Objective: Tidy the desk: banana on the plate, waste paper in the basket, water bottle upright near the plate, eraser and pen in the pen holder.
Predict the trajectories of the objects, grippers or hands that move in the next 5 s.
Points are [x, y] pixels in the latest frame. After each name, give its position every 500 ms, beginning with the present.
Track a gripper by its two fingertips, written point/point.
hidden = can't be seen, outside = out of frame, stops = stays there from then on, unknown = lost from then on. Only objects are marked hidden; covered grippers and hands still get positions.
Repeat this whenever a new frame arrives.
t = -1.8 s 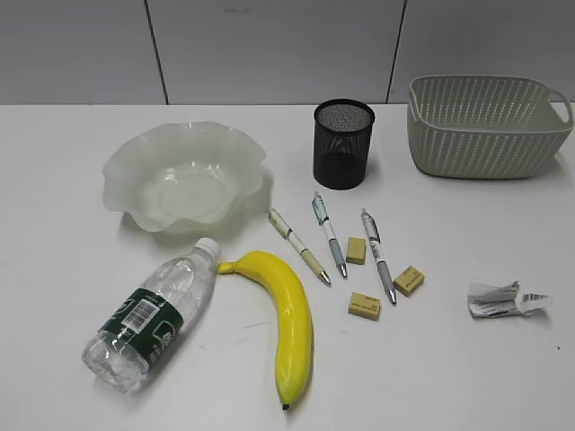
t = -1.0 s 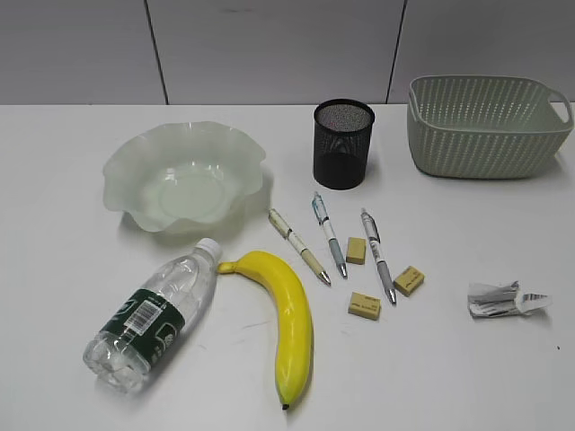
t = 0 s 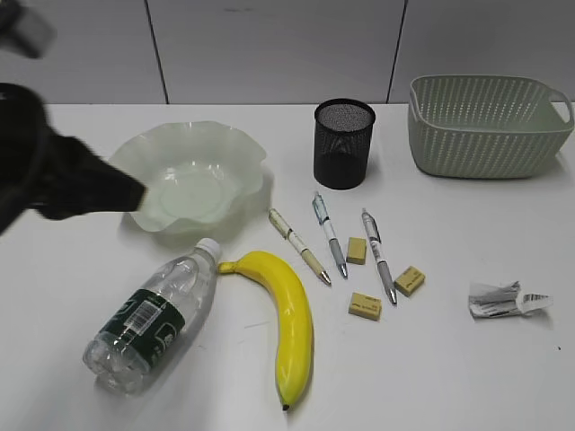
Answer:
yellow banana: [285, 317] [285, 317] [285, 317] [287, 312] [334, 233] [275, 214] [217, 195] [193, 187] stops
robot's left gripper: [129, 187]/[145, 196] [245, 297]/[286, 318] [270, 291]/[323, 294] [278, 318]/[307, 318] [329, 243]/[359, 235] [192, 126]/[218, 124] [166, 154]/[208, 157] outside/[32, 66] outside stops

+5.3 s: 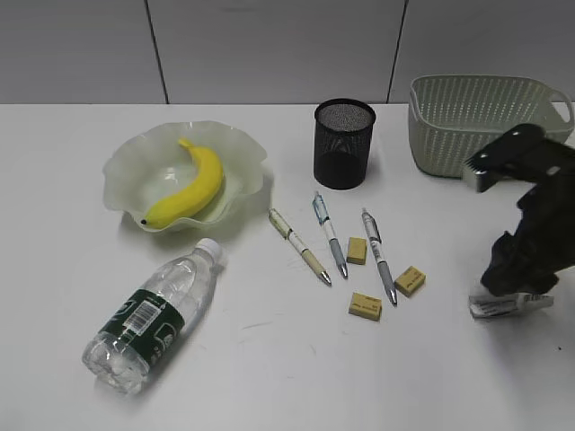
crumpled waste paper: [507, 301] [510, 158] [512, 49] hidden hidden hidden hidden hidden hidden hidden hidden
water bottle with green label: [152, 317] [152, 317] [152, 317] [152, 317] [152, 317] [152, 317] [152, 317] [147, 317] [135, 318] [169, 285] [131, 287]
robot's left gripper: outside outside outside outside outside outside [57, 201]/[104, 216] [178, 254]/[223, 281] [177, 274]/[211, 299] [191, 228]/[216, 240] [113, 210]/[138, 220]
robot's right gripper: [494, 287]/[521, 261] [490, 257]/[491, 256] [510, 55]/[522, 52] [533, 73]/outside outside outside stops

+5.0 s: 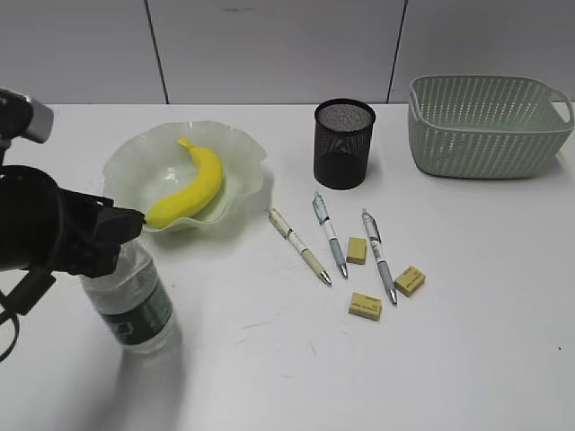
water bottle with green label: [127, 287] [102, 264] [89, 250] [95, 247] [100, 242] stops
robot's left gripper: [110, 210]/[134, 220] [46, 174]/[72, 179] [78, 172]/[102, 176] [82, 169]/[107, 174] [60, 161]/[113, 172] outside outside stops
robot's right gripper: outside outside outside outside outside outside outside outside [494, 201]/[525, 195] [396, 267]/[430, 259] [376, 225]/[410, 221]

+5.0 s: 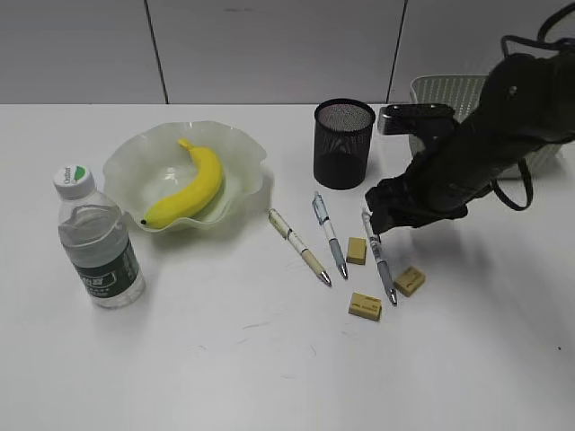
grey and white pen: [378, 256] [378, 256] [384, 249] [373, 51] [347, 104] [347, 134] stops
tan eraser: [409, 281] [410, 281] [448, 276] [455, 275] stops
robot's left gripper: outside outside outside outside outside outside outside outside [15, 52]/[40, 60] [305, 172]/[339, 193] [289, 191]/[324, 186]
robot's right gripper: [377, 228]/[412, 223] [358, 212]/[387, 209] [364, 222]/[375, 220] outside [342, 47]/[355, 44] [363, 23]/[402, 15] outside outside stops

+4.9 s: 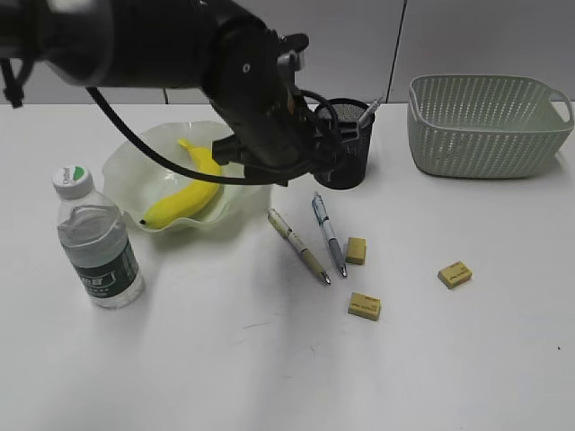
beige pen: [299, 247] [299, 247] [301, 240] [303, 232] [305, 225] [353, 76] [373, 41] [357, 67] [340, 113] [334, 127] [334, 127]
robot's left gripper: [291, 177]/[326, 173] [286, 245]/[315, 238] [284, 242]/[309, 236] [292, 245]/[304, 243] [300, 217]/[307, 216] [366, 10]/[374, 11] [377, 26]/[384, 27] [353, 75]/[358, 76] [347, 83]/[364, 88] outside [230, 9]/[249, 20]

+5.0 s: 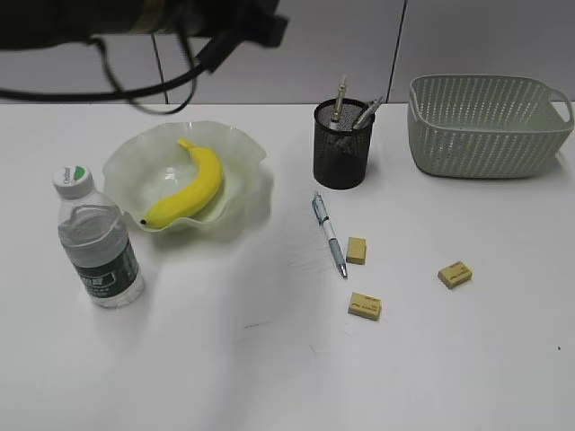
blue and white pen: [330, 234] [330, 234] [330, 234] [330, 234] [330, 234] [330, 234] [330, 234] [330, 236] [330, 95] [340, 54] [333, 122]
tan eraser: [356, 251] [356, 251] [356, 251] [356, 251] [356, 251] [356, 251] [356, 251] [368, 242] [375, 238] stops
robot's left gripper: outside/[267, 5] outside/[20, 132] outside stops
robot's right gripper: outside outside outside outside outside [389, 156]/[413, 147] [315, 198]/[345, 191] [317, 216]/[327, 214] [310, 92]/[320, 91] [343, 8]/[353, 7] [328, 56]/[359, 51]

